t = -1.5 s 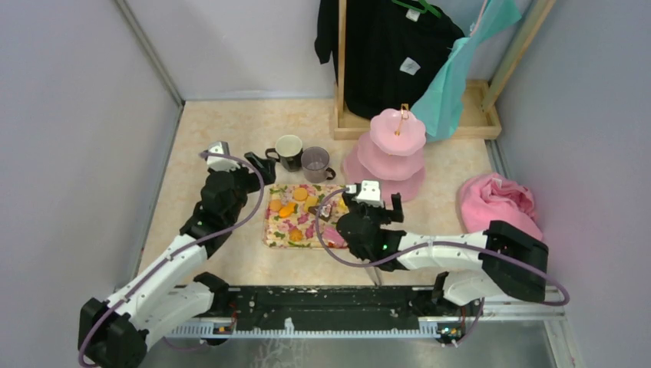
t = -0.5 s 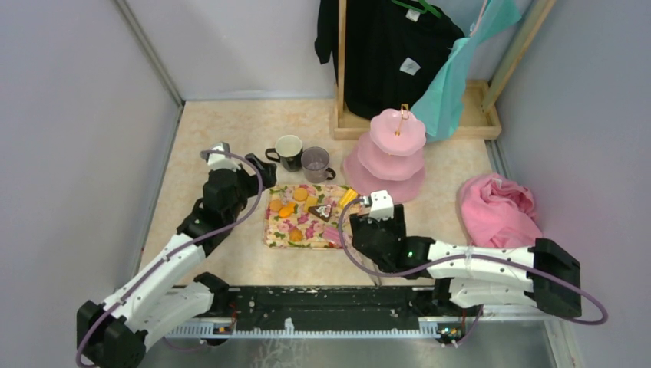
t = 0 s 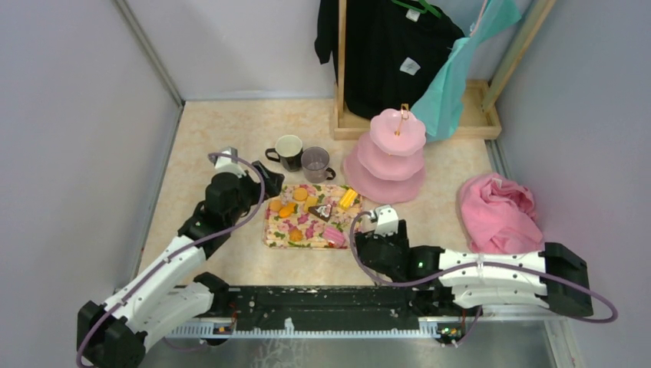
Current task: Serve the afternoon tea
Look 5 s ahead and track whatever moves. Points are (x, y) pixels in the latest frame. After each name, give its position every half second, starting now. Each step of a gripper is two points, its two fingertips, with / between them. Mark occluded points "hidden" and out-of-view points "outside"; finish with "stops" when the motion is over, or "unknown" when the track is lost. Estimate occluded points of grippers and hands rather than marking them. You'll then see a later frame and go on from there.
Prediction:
robot's left gripper: (259, 183)/(282, 175) (262, 189)/(284, 182) (262, 193)/(284, 186) (263, 199)/(284, 191) stops
robot's right gripper: (360, 245)/(388, 236) (357, 256)/(383, 247) (359, 261)/(376, 254) (359, 261)/(368, 257) (355, 262)/(363, 258) (358, 262)/(369, 257) (358, 264)/(369, 256) (355, 264)/(371, 254) (356, 269)/(374, 258) (362, 267)/(370, 263) (359, 266)/(367, 261)

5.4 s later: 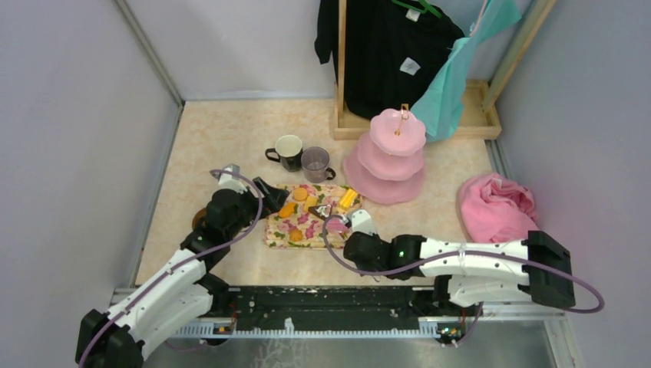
pink-tipped metal tongs: (361, 254) (365, 255) (366, 255) (366, 256) (368, 258) (346, 244) (329, 232) hidden (302, 211) (301, 214) (302, 217)
pink cloth: (499, 213) (499, 213) (499, 213) (499, 213) (499, 213) (500, 219) (501, 224) stops
robot's left gripper: (267, 199)/(287, 191) (270, 197)/(289, 190) (270, 200)/(290, 192) (271, 203)/(289, 195) (271, 203)/(290, 195) (289, 204)/(306, 202) (299, 206)/(313, 206) (299, 205)/(312, 203) (297, 202)/(305, 199) stops
robot's right gripper: (359, 260)/(368, 254) (361, 258)/(371, 252) (358, 262)/(376, 250) (362, 266)/(376, 258) (367, 264)/(374, 261) (342, 248)/(349, 243) (321, 238)/(328, 233) (309, 229)/(316, 224) (300, 222)/(308, 218) (296, 221)/(307, 215) (293, 221)/(308, 213)

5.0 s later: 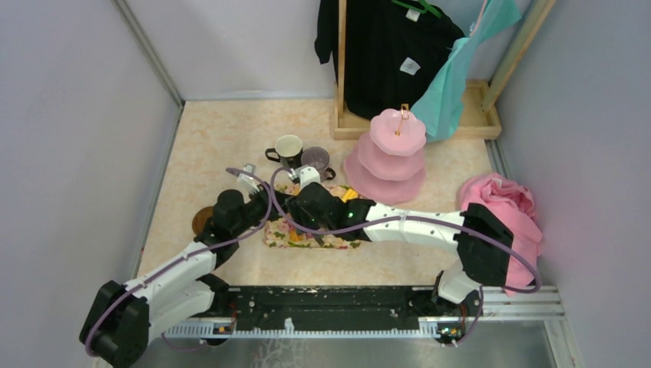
robot's left gripper: (298, 200)/(302, 198) (299, 200)/(301, 199) (301, 200)/(302, 200) (302, 201)/(304, 200) (287, 198)/(298, 193) (288, 204)/(299, 199) (296, 204)/(300, 202) (293, 205)/(297, 204) (285, 210)/(288, 209) (291, 205)/(295, 203) (294, 195)/(296, 194)
robot's right gripper: (293, 221)/(308, 213) (307, 225)/(322, 217) (309, 225)/(323, 218) (320, 219)/(324, 217) (321, 218)/(324, 216) (318, 213)/(318, 212) (318, 212)/(319, 211) (322, 204)/(323, 203) (330, 192)/(330, 192) (314, 200)/(324, 195) (314, 202)/(329, 193)

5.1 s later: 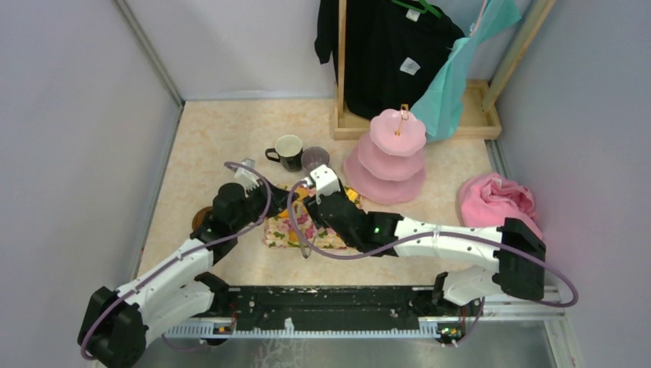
pink-tipped metal tongs: (302, 226) (307, 222) (311, 218) (316, 214) (321, 210) (324, 210) (328, 209) (341, 216) (347, 228) (348, 233) (348, 235)
robot's left gripper: (295, 194)/(297, 193) (301, 192)/(301, 191) (301, 185)/(302, 184) (302, 184)/(303, 183) (303, 186)/(304, 185) (301, 187)/(304, 184) (289, 185)/(301, 174) (279, 183)/(292, 172) stops
robot's right gripper: (313, 205)/(328, 195) (315, 204)/(336, 192) (310, 224)/(333, 207) (313, 228)/(334, 211) (317, 219)/(332, 206) (320, 215)/(329, 207) (323, 214)/(334, 205) (342, 227)/(354, 219) (351, 243)/(362, 236) (350, 250)/(362, 242) (346, 250)/(359, 242)

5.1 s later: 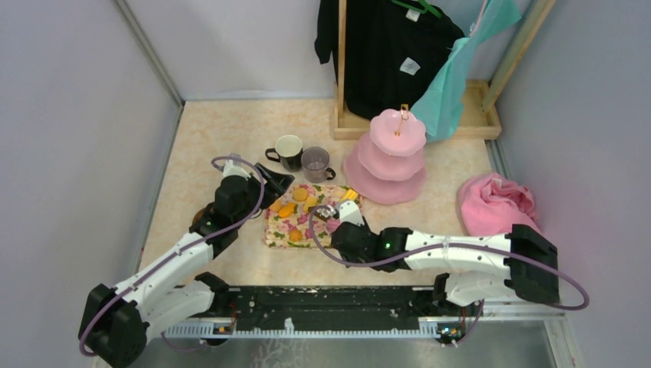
pink-tipped metal tongs: (348, 235) (348, 238) (348, 240) (348, 241) (350, 241) (353, 239) (358, 233) (365, 227) hidden hidden hidden
pink cake slice: (335, 226) (335, 226) (335, 226) (335, 226) (336, 226) (338, 225) (344, 218) (352, 209) hidden hidden hidden
robot's right gripper: (345, 251)/(359, 243) (345, 254)/(358, 246) (346, 255)/(360, 247) (348, 255)/(357, 250) (351, 255)/(359, 251) (354, 256)/(361, 251) (355, 250)/(362, 245) (367, 236)/(375, 234) (384, 217)/(392, 217) (389, 208)/(397, 209) (396, 200)/(404, 201)

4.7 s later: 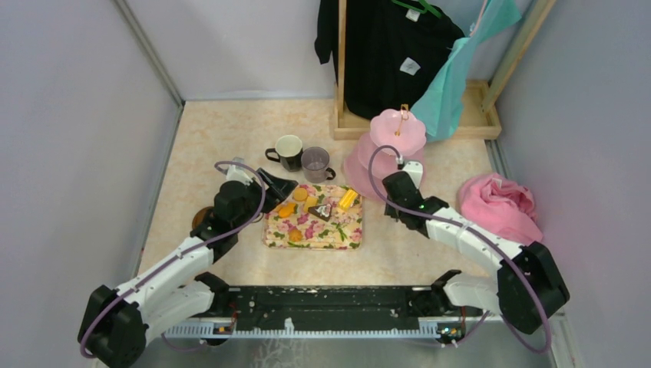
robot's right gripper: (392, 205)/(400, 206) (396, 197)/(404, 198) (399, 188)/(407, 190) (398, 190)/(409, 192) (399, 194)/(411, 196) (399, 198)/(411, 200) (381, 211)/(393, 210) (356, 240)/(367, 235) (343, 244)/(353, 239) (335, 244)/(346, 239) (332, 239)/(342, 235)

